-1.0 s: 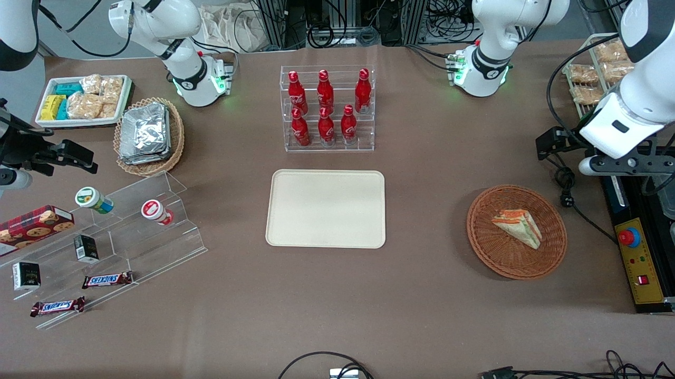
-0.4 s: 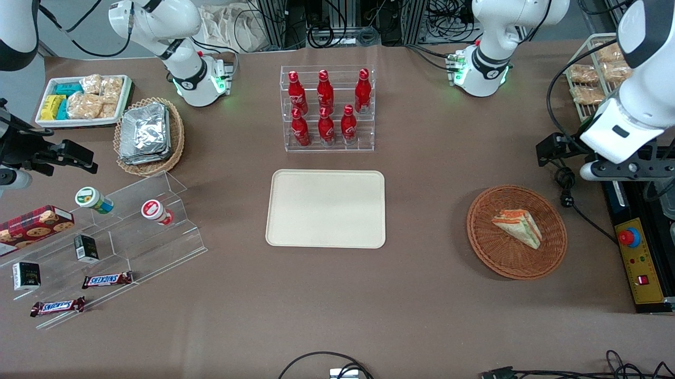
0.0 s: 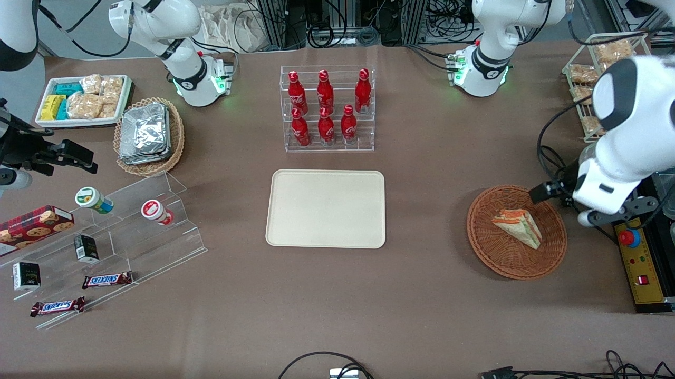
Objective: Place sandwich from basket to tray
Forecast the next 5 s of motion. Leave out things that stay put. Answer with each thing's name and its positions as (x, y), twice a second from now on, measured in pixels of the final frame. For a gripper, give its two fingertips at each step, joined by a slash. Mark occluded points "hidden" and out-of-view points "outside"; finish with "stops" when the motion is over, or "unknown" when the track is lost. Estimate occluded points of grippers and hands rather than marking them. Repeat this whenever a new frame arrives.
triangular wrapped sandwich: (519, 226) (519, 226) (519, 226) (519, 226) (520, 227) (522, 227) (534, 220) (493, 201) (409, 199) (373, 217) (367, 220)
gripper: (535, 200)/(571, 189) (519, 228)/(544, 209) (511, 227)/(533, 207) (510, 231)/(531, 212) (514, 229)/(525, 219) (521, 226)/(527, 222) (548, 213)/(555, 213) (496, 186)/(503, 188) (397, 175)/(403, 176) (368, 201)/(373, 202) (362, 209)/(367, 210)

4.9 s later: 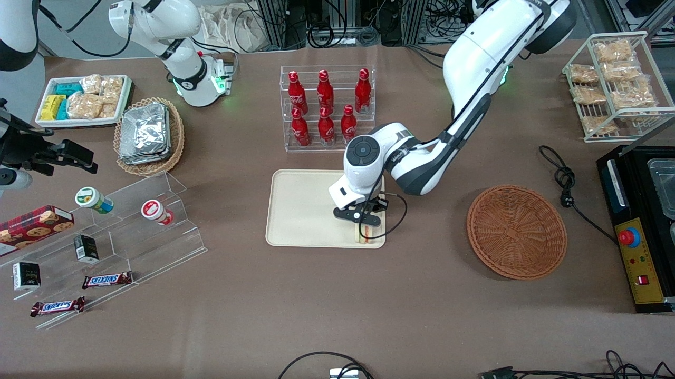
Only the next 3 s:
gripper: (363, 211)/(368, 212) (364, 210)/(369, 211) (359, 209)/(374, 212) (350, 210)/(378, 214) (362, 219)/(395, 220) (468, 204)/(506, 203) (532, 163)/(575, 159)

